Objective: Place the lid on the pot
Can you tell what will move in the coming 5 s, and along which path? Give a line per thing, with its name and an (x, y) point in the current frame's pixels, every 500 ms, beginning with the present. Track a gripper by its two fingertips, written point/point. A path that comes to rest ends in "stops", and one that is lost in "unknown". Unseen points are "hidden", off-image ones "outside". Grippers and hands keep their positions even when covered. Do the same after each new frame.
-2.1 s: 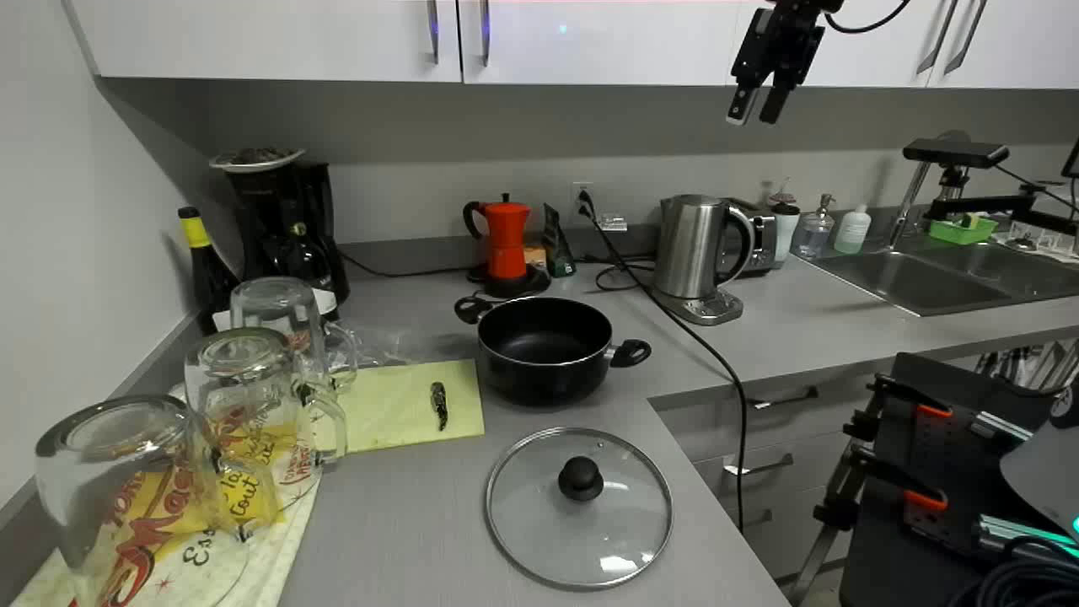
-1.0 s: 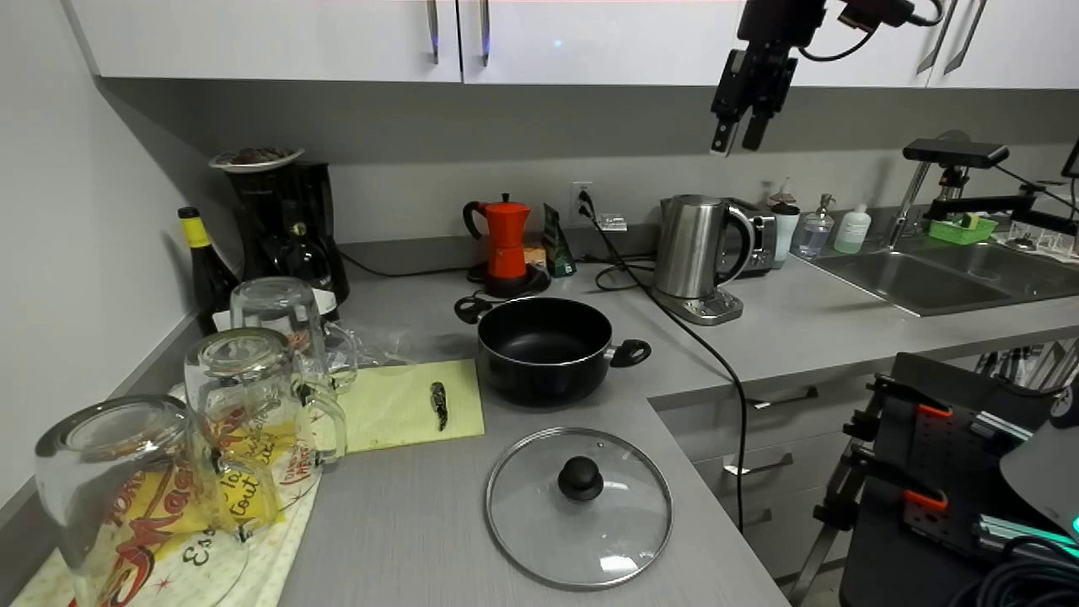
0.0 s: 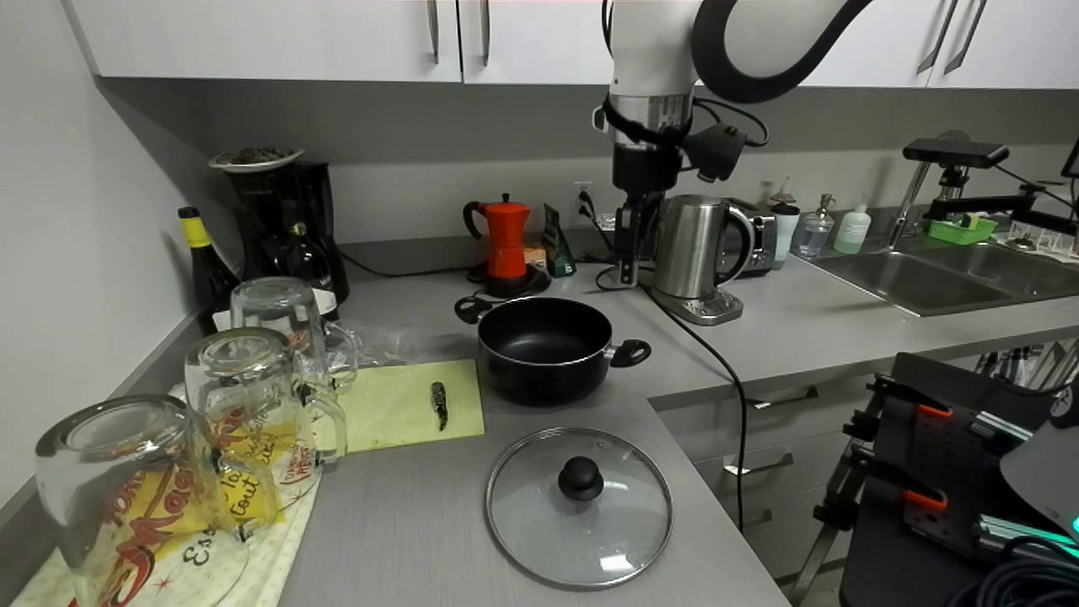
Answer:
glass lid with black knob: (578, 506) (578, 506) (578, 506) (578, 506) (578, 506) (578, 506) (578, 506) (578, 507) (579, 509) (579, 495) (567, 414)
gripper: (644, 256)/(627, 285) (628, 311)/(623, 351) (610, 362)/(617, 409) (594, 407)/(612, 456) (576, 427)/(603, 478) (565, 436)/(597, 484) (564, 447)/(598, 492) (571, 464)/(590, 488) (570, 468)/(588, 492) (571, 452)/(592, 477) (562, 369)/(579, 394)

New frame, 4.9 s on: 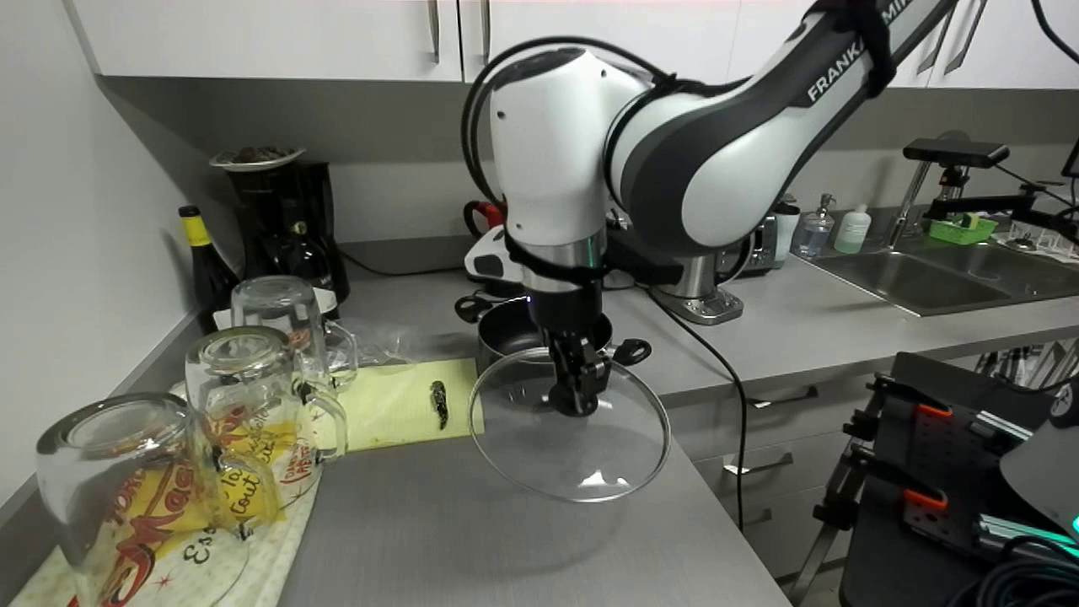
glass lid with black knob: (570, 425) (549, 339) (543, 300) (539, 286) (538, 293) (539, 307) (541, 317) (541, 320) stops
gripper: (563, 382)/(582, 407) (549, 303)/(559, 324) (545, 259)/(547, 277) (546, 256)/(542, 271) (546, 263)/(538, 276) (549, 282)/(539, 294) (549, 291)/(539, 302) (549, 294)/(538, 304) stops

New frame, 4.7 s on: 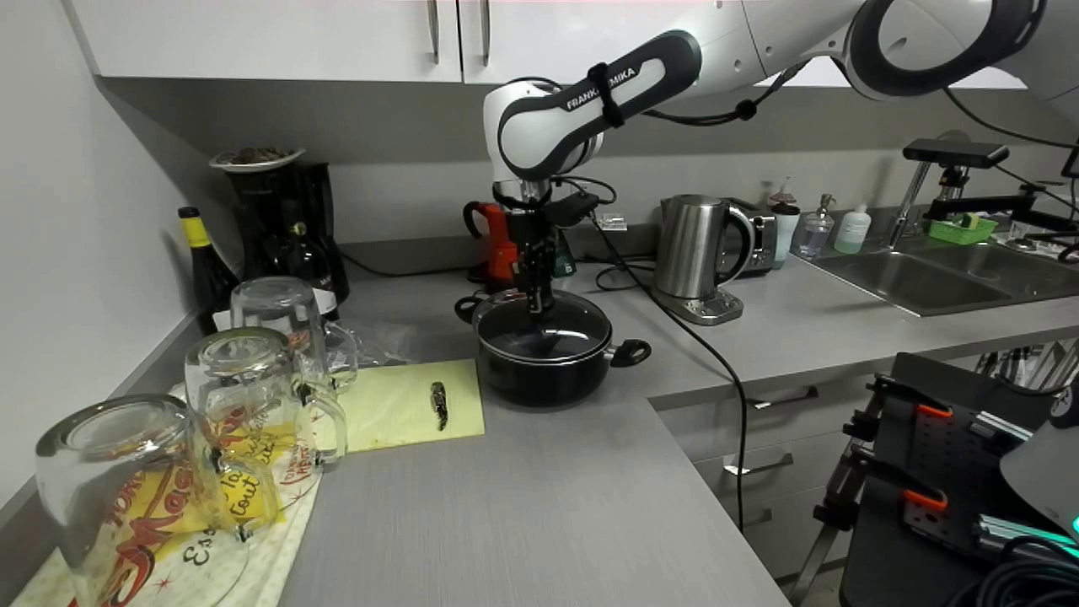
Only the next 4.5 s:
gripper: (549, 300)/(539, 311) (550, 301)/(538, 311) (551, 302)/(540, 312) (553, 303)/(542, 312) (559, 303)/(548, 312) (560, 303)/(549, 313) (562, 303)/(551, 313) (566, 302)/(556, 314) (574, 295)/(556, 316) (570, 282)/(553, 304)

